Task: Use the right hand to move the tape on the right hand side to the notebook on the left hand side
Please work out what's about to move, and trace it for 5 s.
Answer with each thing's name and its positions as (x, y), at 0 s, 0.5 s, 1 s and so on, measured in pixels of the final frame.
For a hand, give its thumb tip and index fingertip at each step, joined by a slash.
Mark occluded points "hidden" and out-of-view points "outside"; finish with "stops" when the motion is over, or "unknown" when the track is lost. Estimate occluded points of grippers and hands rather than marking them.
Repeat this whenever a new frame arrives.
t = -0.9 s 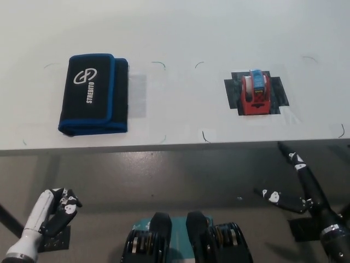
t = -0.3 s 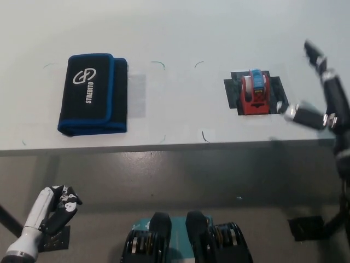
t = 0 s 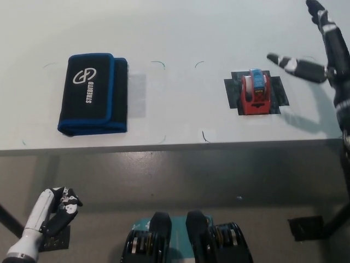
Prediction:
red tape dispenser: (255, 93) (255, 93) (255, 93) (255, 92) (246, 92) (218, 94) (182, 102) (144, 111) (136, 116) (137, 117) (139, 117)
black notebook case with blue trim: (94, 94) (94, 94) (94, 94) (93, 94) (89, 96) (86, 97) (89, 96) (94, 94) (87, 95) (88, 95) (90, 95)
left robot hand: (81, 205)/(71, 191) (83, 205)/(72, 191) (84, 204)/(73, 190) (83, 204)/(73, 190) (84, 205)/(74, 191) (86, 208)/(75, 194) (88, 210)/(76, 196) (88, 210)/(77, 196) (88, 209)/(77, 196) (84, 209)/(72, 196) (84, 209)/(72, 195)
right robot hand: (268, 56)/(308, 1) (262, 39)/(298, 0) (261, 91)/(279, 53) (244, 107)/(267, 68) (233, 111)/(255, 70) (198, 108)/(220, 72) (158, 115)/(178, 78) (120, 126)/(135, 84) (113, 131)/(124, 89) (137, 105)/(148, 61) (170, 85)/(183, 36)

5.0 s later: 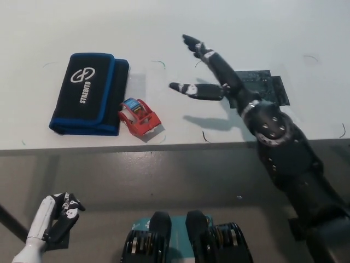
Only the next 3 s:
right robot hand: (170, 85)/(183, 36) (232, 130)/(252, 82) (264, 199)/(281, 146) (259, 210)/(273, 162) (260, 211)/(273, 165) (264, 204)/(276, 161) (267, 201)/(278, 157)

